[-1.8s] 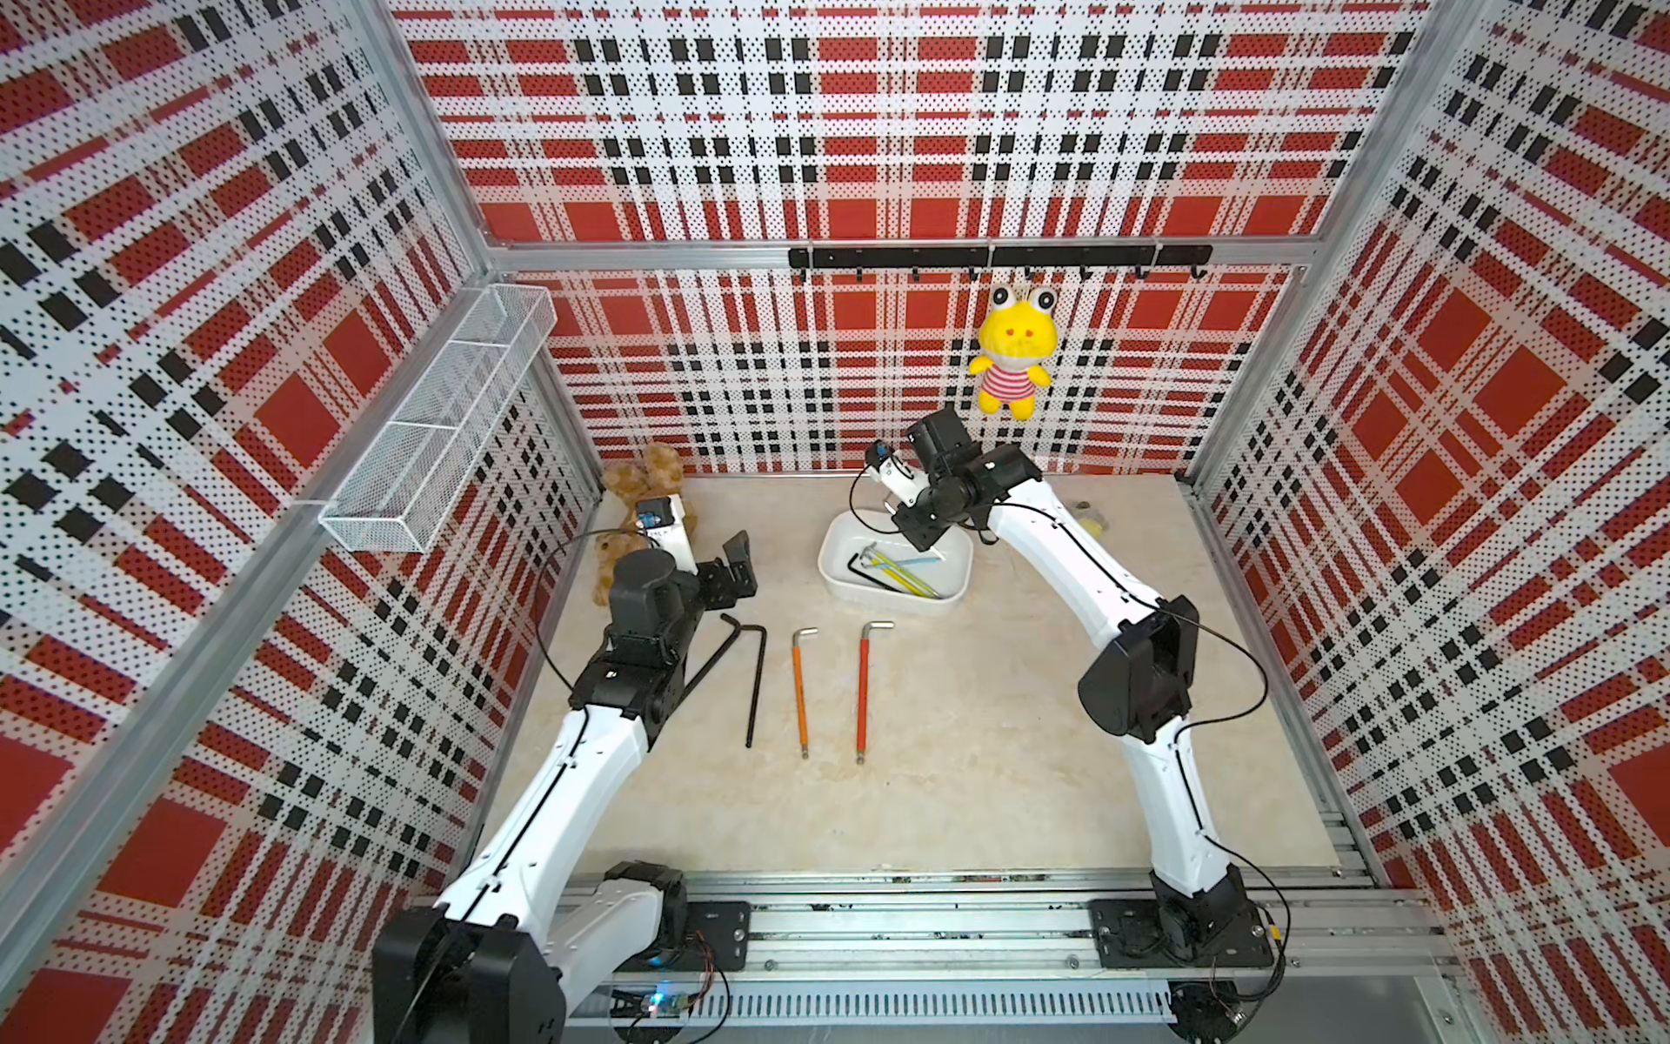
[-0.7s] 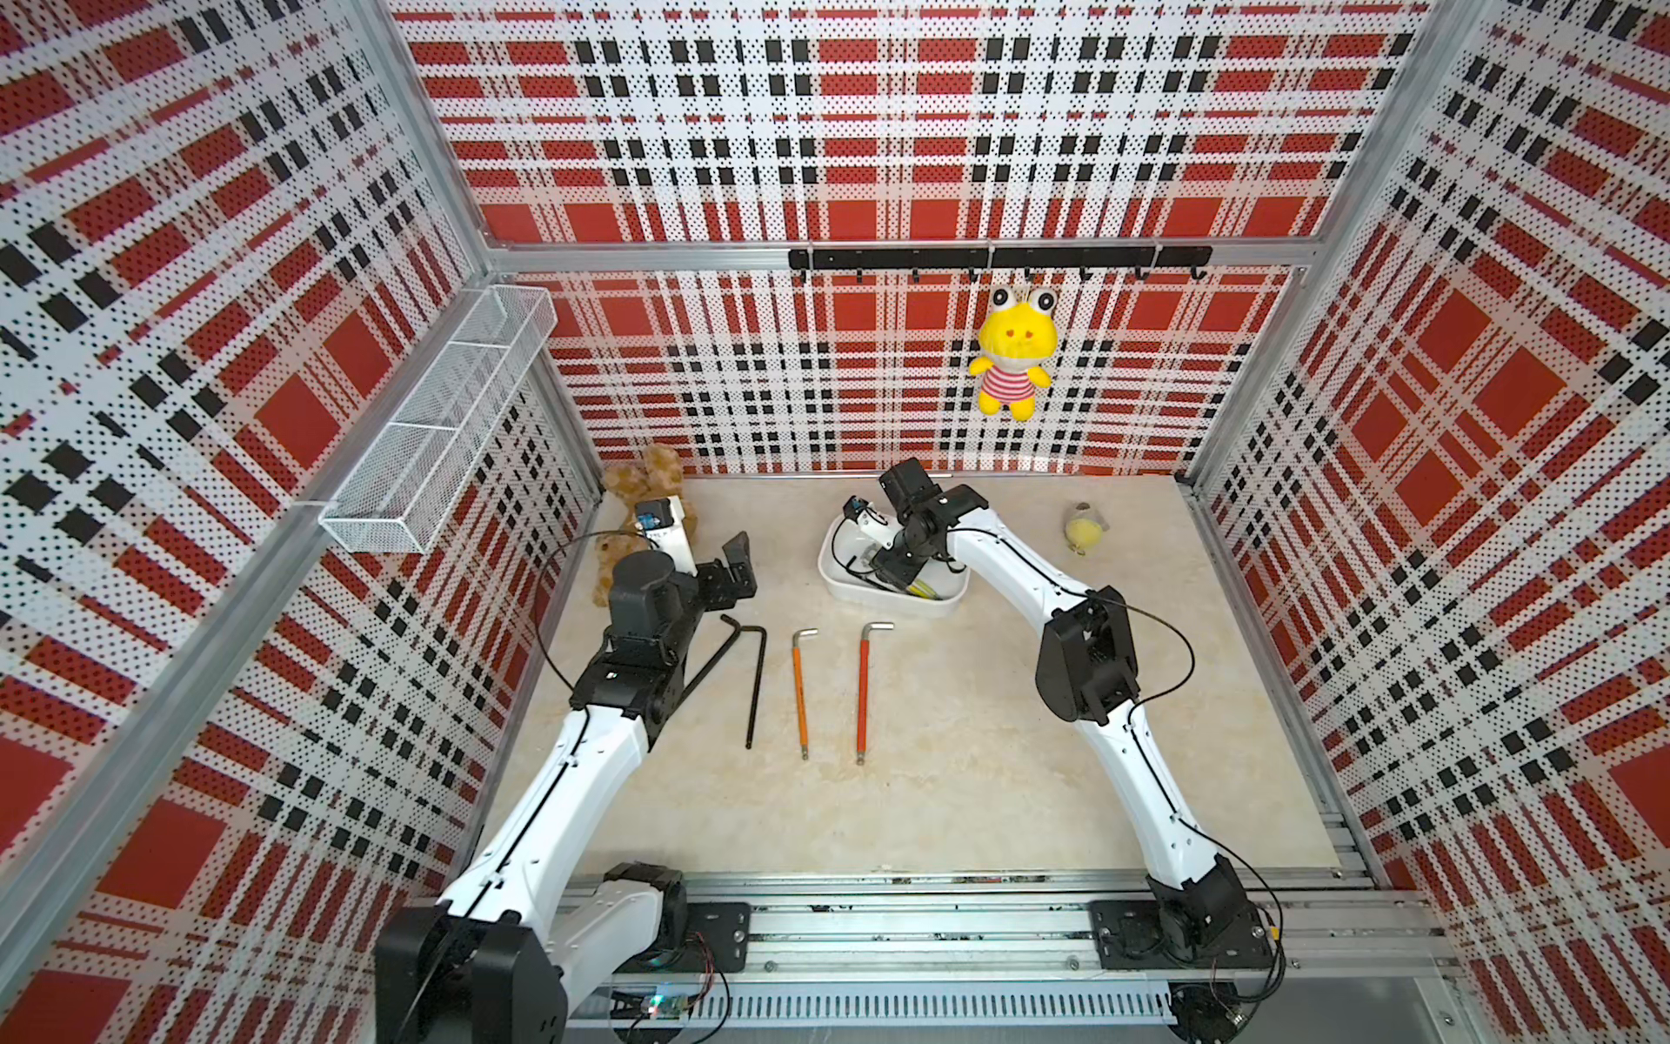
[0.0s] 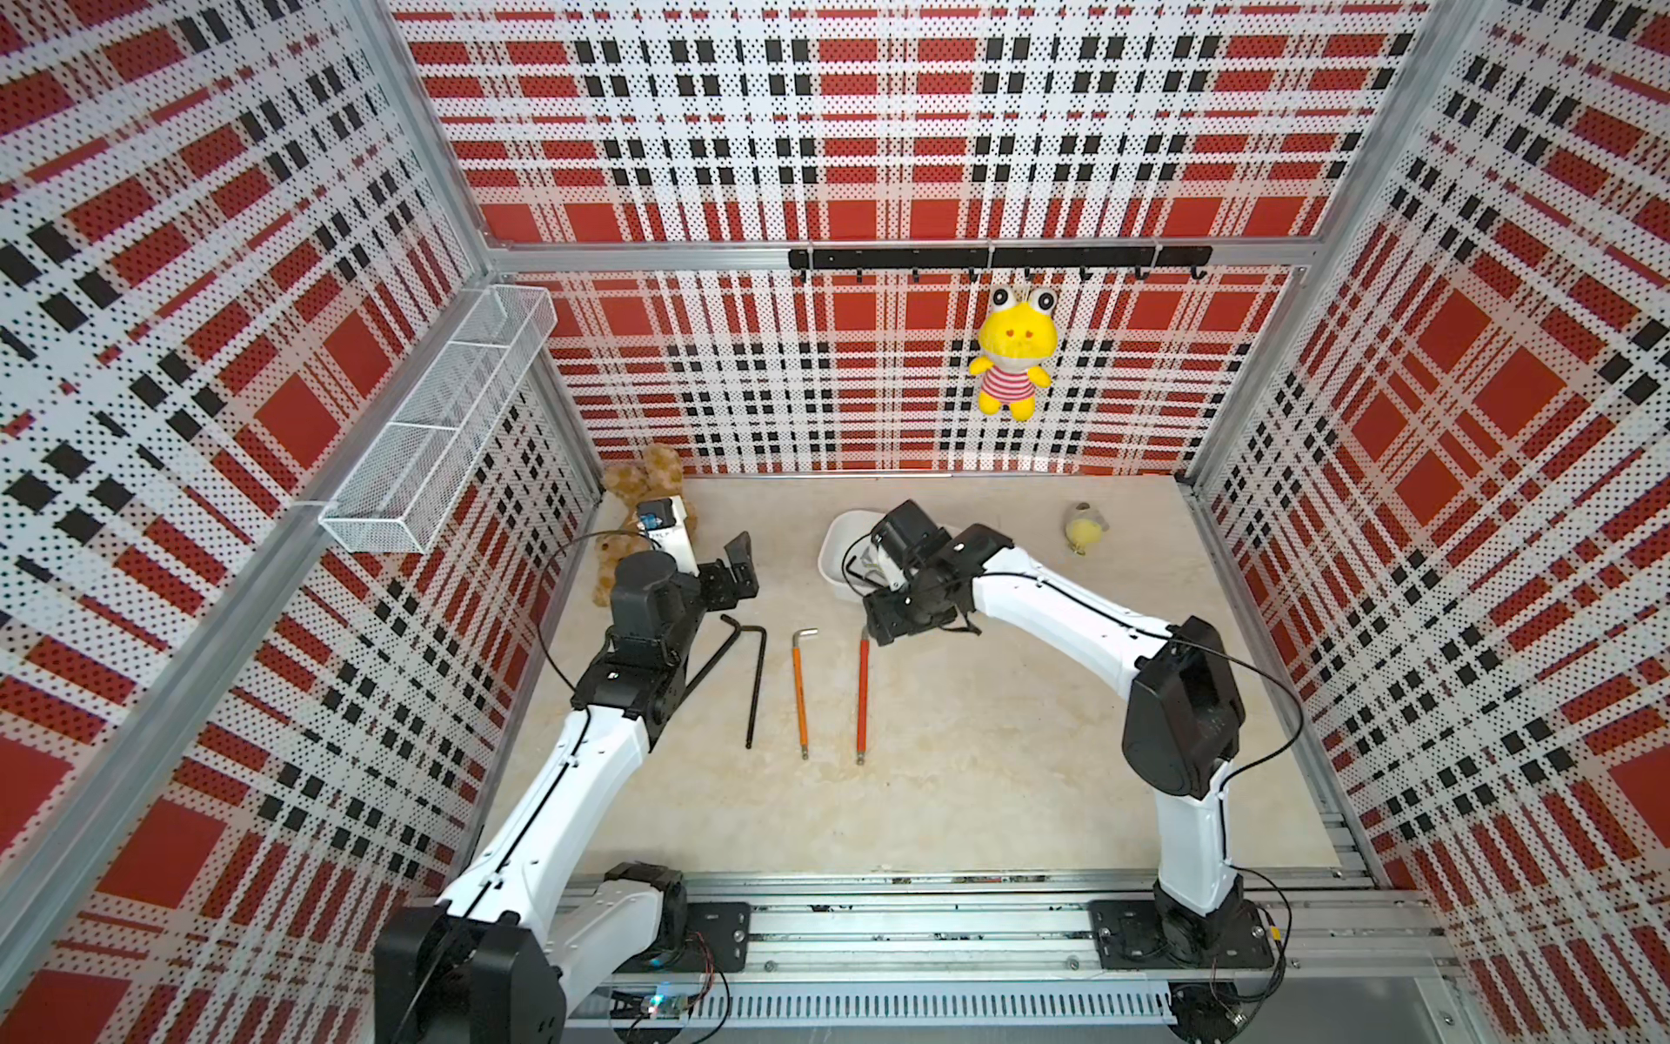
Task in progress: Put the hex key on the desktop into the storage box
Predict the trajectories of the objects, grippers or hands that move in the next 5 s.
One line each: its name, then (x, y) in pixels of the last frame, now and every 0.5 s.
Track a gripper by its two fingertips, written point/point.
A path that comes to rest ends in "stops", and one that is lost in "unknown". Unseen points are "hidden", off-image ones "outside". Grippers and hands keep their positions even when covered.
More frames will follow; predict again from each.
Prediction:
red hex key: (864, 689) (864, 689) (865, 690) (855, 696) (845, 699) (848, 699) (893, 690) (902, 599) (893, 541) (897, 543) (901, 558)
robot's right gripper: (870, 631)/(910, 619) (848, 665)/(884, 656) (852, 680)/(875, 673) (852, 674)/(855, 673) (838, 687)/(869, 674) (826, 694)/(852, 683) (874, 705)/(881, 701) (907, 579)/(914, 574) (870, 515)/(875, 509) (891, 543)/(896, 537) (894, 560)/(900, 554)

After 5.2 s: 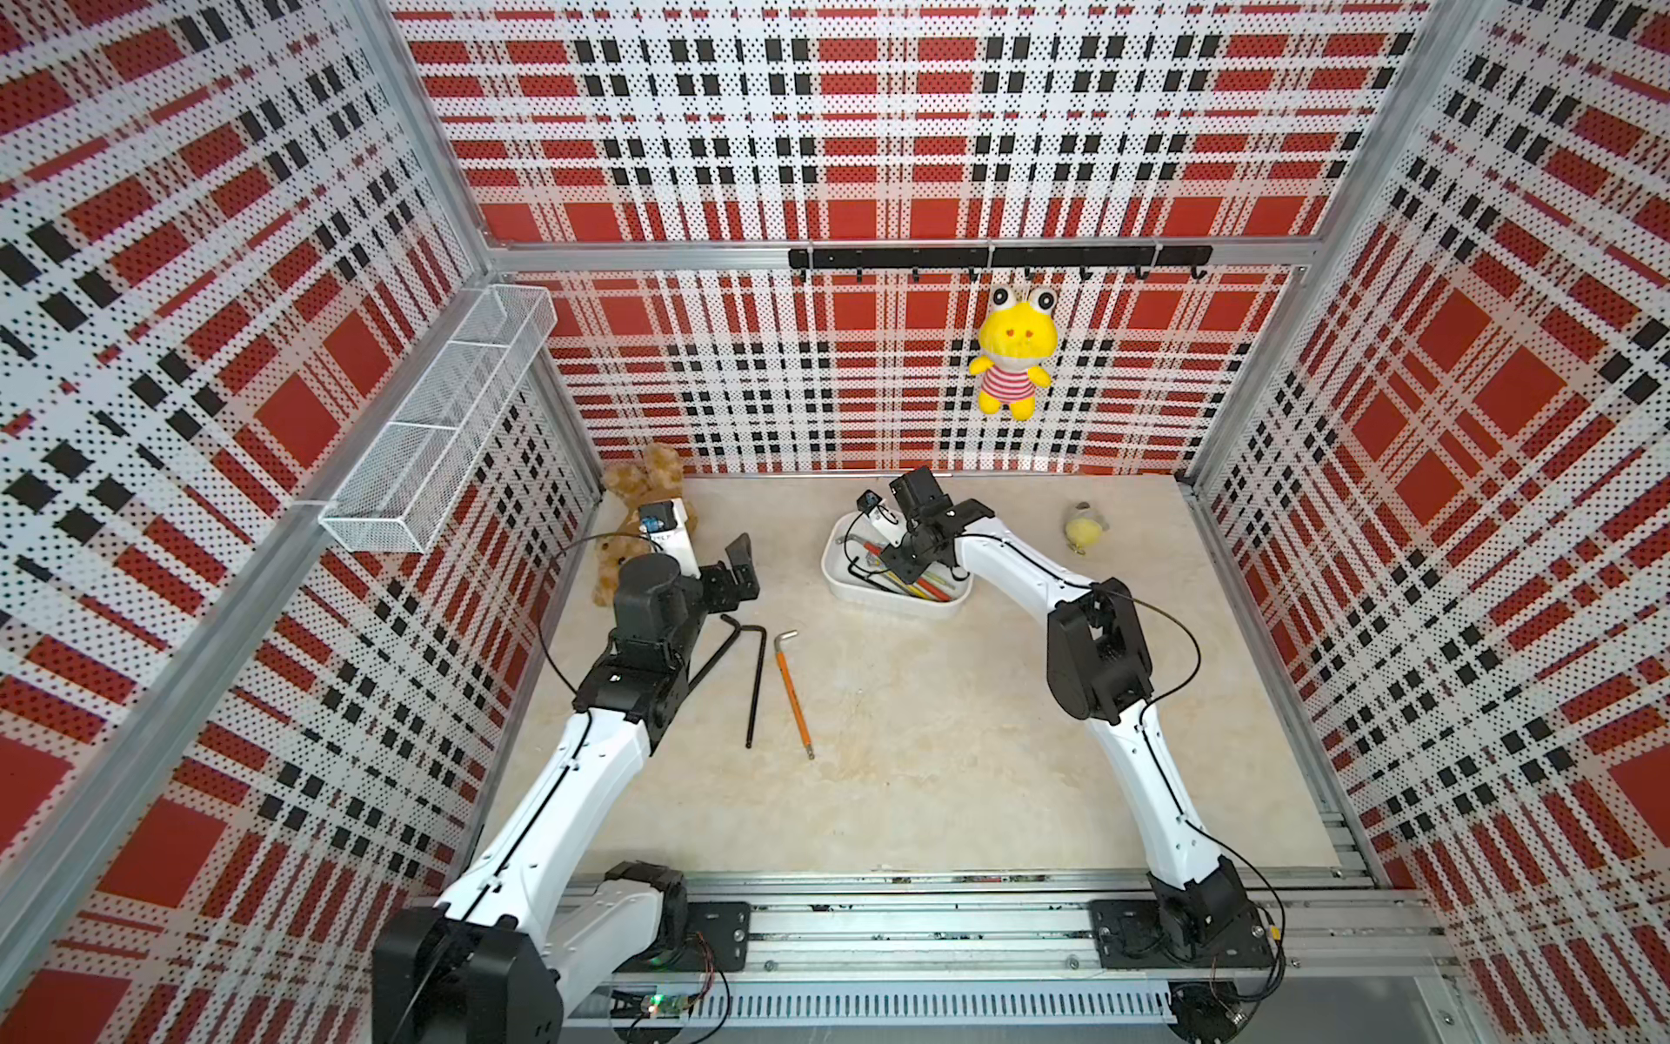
orange hex key: (793, 692) (793, 692) (793, 692) (793, 692) (793, 692) (798, 694) (830, 702) (887, 600) (885, 520) (898, 563) (898, 576)
robot's right gripper: (888, 566)/(906, 547) (865, 564)/(889, 544) (792, 650)/(819, 631) (780, 678)/(809, 660) (780, 698)/(807, 680) (797, 698)/(799, 697) (829, 702)/(835, 698) (884, 599)/(889, 594) (885, 522)/(889, 517) (884, 570)/(888, 565) (885, 590)/(899, 569)

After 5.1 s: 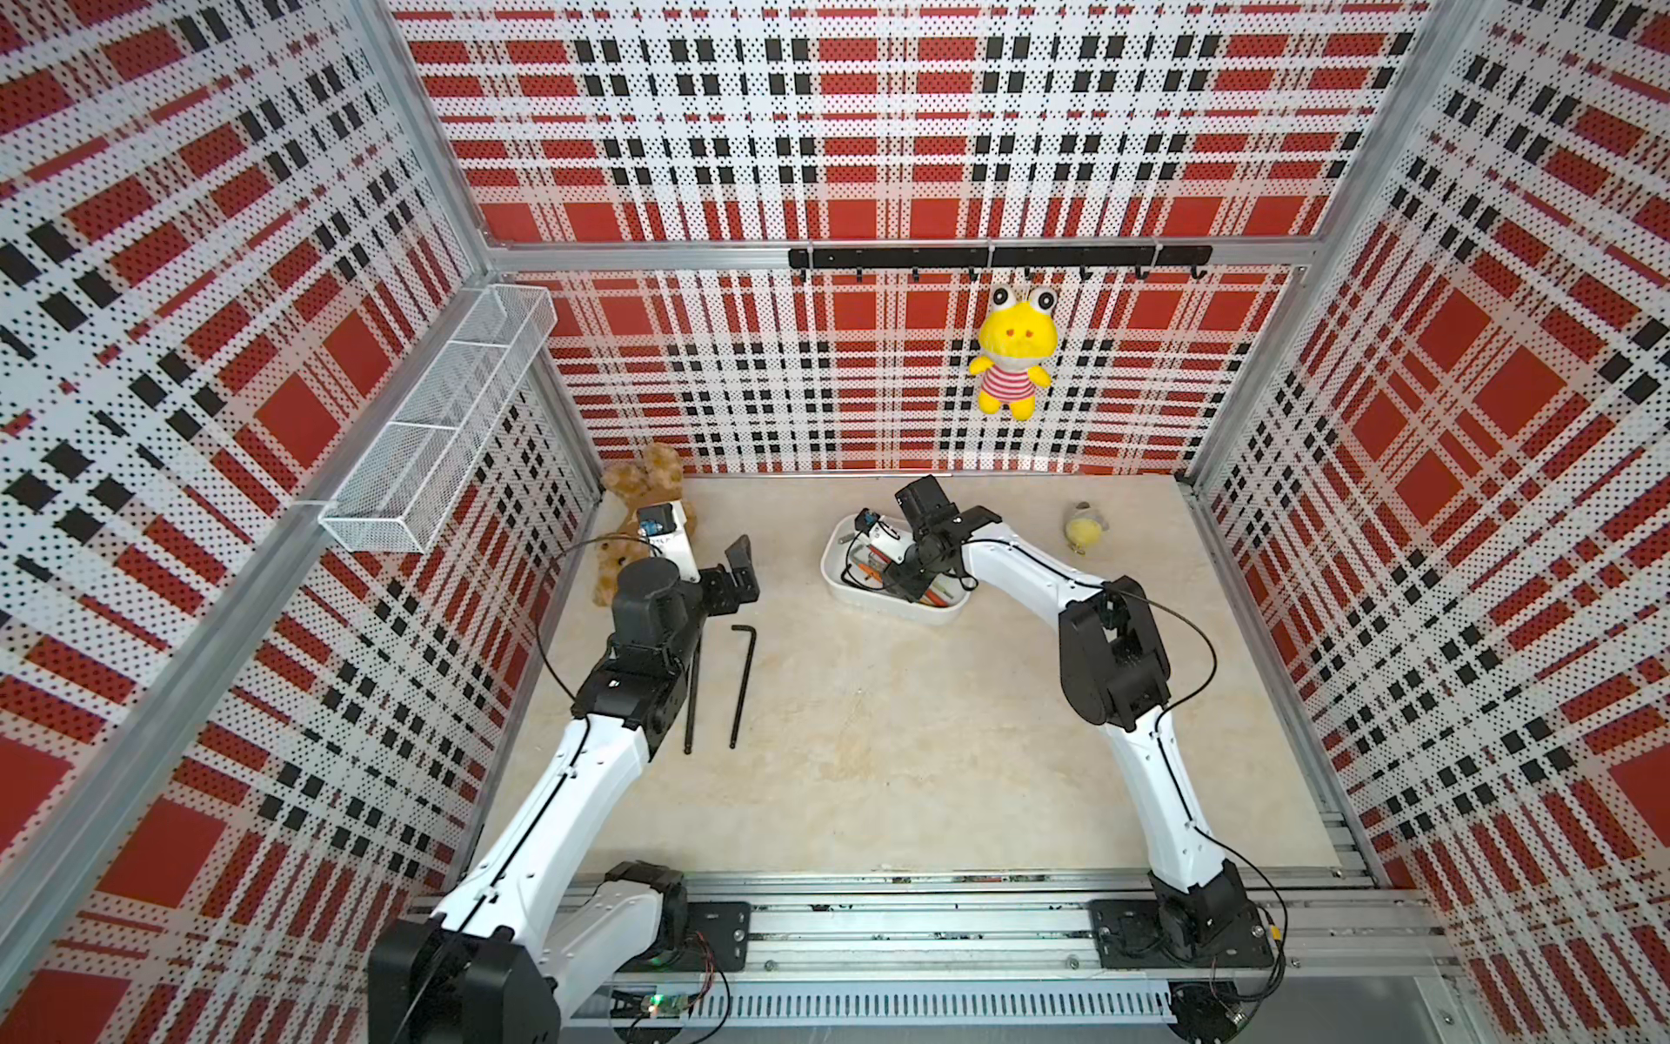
black hex key: (744, 681) (744, 681) (744, 681) (743, 681) (743, 682) (752, 683) (770, 684) (823, 678) (863, 631) (879, 560) (882, 555)
robot's left gripper: (677, 551)/(747, 541) (677, 551)/(746, 541) (645, 545)/(718, 529) (638, 553)/(710, 536) (568, 552)/(643, 521) (553, 558)/(629, 523) (545, 562)/(622, 525) (548, 557)/(625, 520) (547, 554)/(623, 516) (577, 548)/(650, 513) (601, 560)/(672, 527)
robot's right gripper: (885, 588)/(901, 567) (817, 580)/(844, 556) (747, 646)/(778, 635) (734, 668)/(768, 656) (728, 688)/(762, 675) (750, 694)/(782, 680) (777, 690)/(780, 689) (813, 698)/(817, 696) (862, 615)/(866, 613) (907, 559)/(911, 556) (894, 578)/(904, 565)

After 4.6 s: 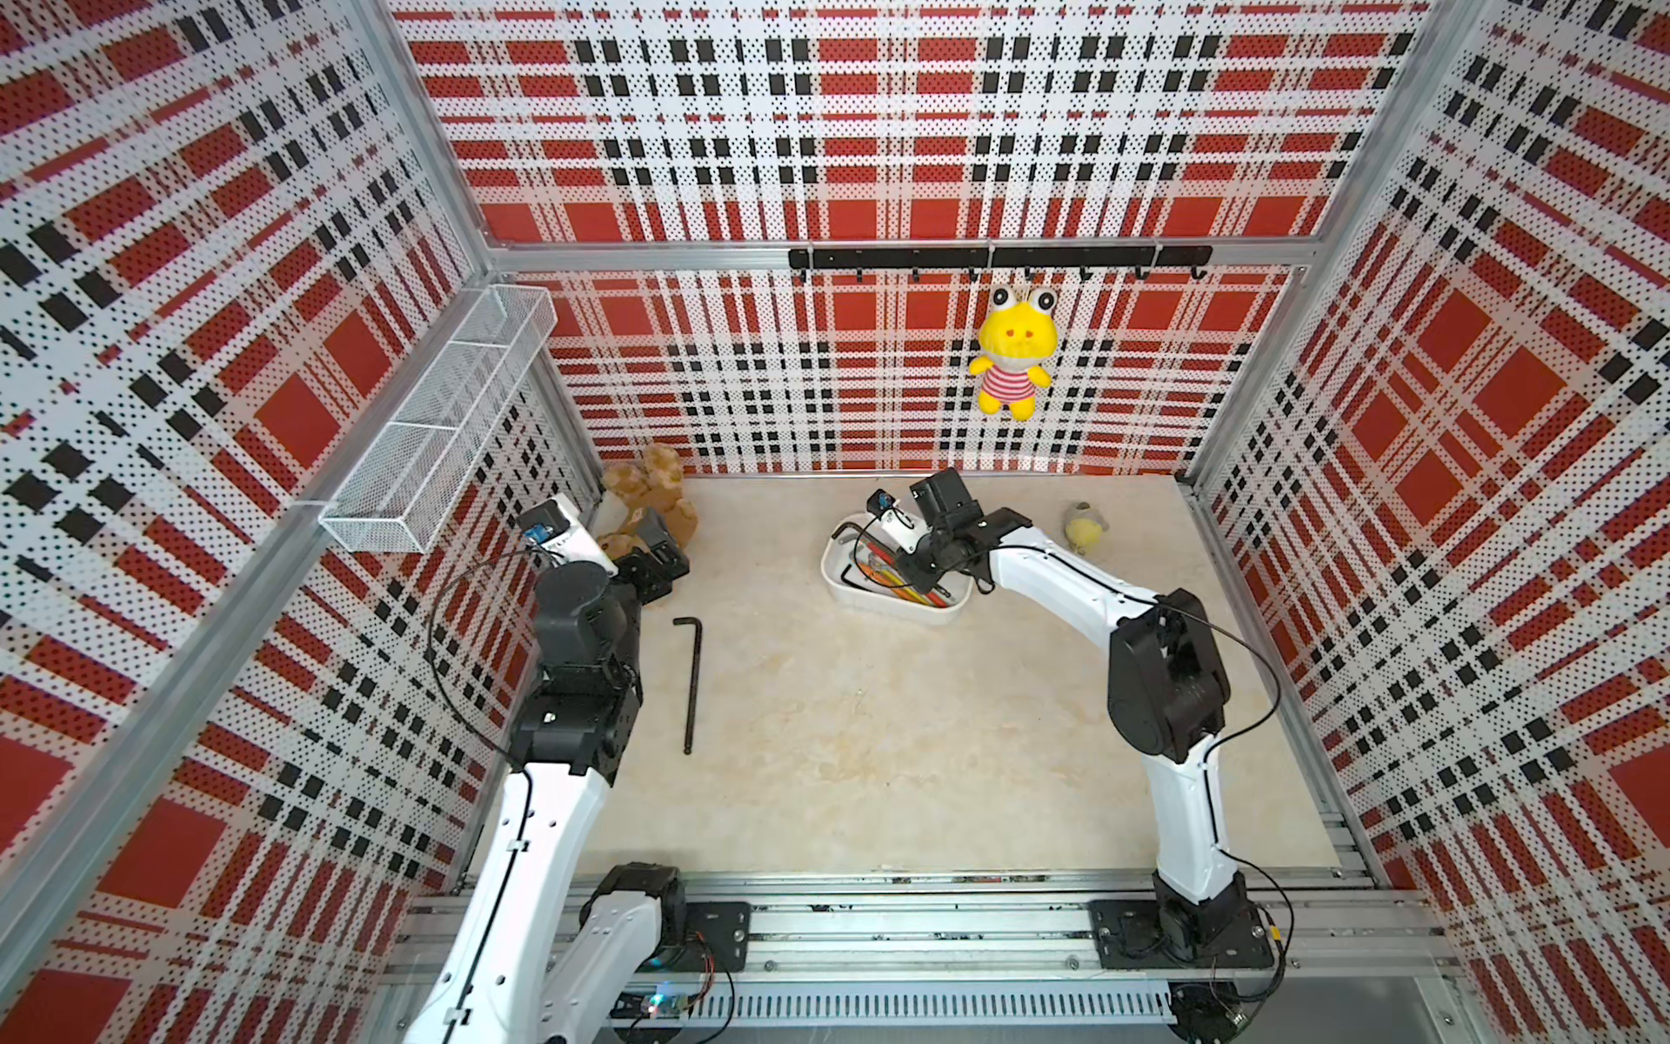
black hex key: (882, 545) (882, 558) (882, 570) stops
long black hex key: (692, 681) (692, 681) (692, 681) (693, 681) (699, 681) (705, 681) (806, 572) (879, 506) (919, 513) (928, 522) (908, 534)
robot's left gripper: (582, 547)/(654, 512) (607, 563)/(676, 531) (648, 584)/(709, 559) (673, 633)/(728, 621) (680, 663)/(721, 656) (708, 658)/(712, 658) (814, 530)/(819, 531) (890, 462)/(895, 463) (914, 501)/(918, 498) (888, 505)/(890, 500) (881, 513)/(883, 508)
robot's right gripper: (902, 561)/(905, 558) (892, 581)/(910, 558) (895, 546)/(933, 514) (931, 632)/(976, 607) (932, 639)/(979, 617) (933, 639)/(981, 617) (958, 606)/(1011, 585) (1004, 580)/(1060, 566) (1001, 587)/(1055, 573) stops

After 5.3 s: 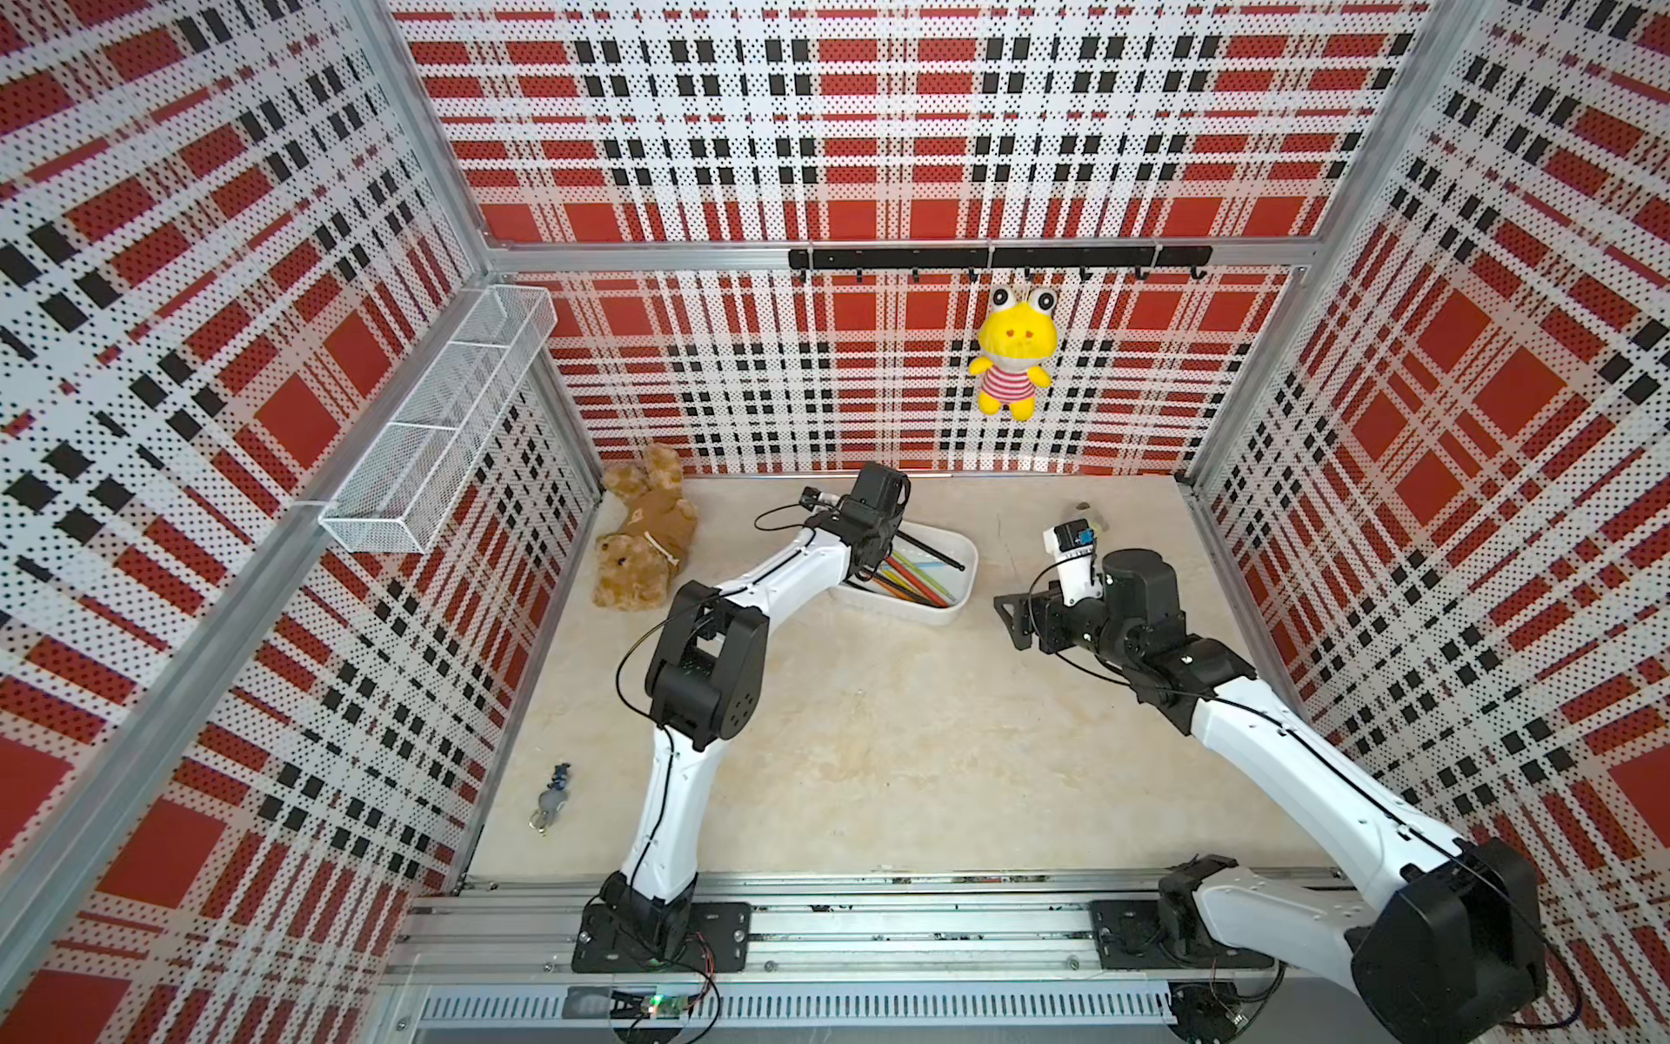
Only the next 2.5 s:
robot's left gripper: (879, 526)/(884, 514) (872, 537)/(898, 487) (676, 489)/(728, 446) (598, 655)/(659, 616) (627, 631)/(693, 610) (627, 621)/(693, 601)
robot's right gripper: (997, 602)/(1051, 587) (997, 602)/(1051, 588) (1021, 581)/(1084, 569) (1054, 562)/(1117, 570) (1084, 582)/(1149, 587) (1079, 624)/(1142, 622)

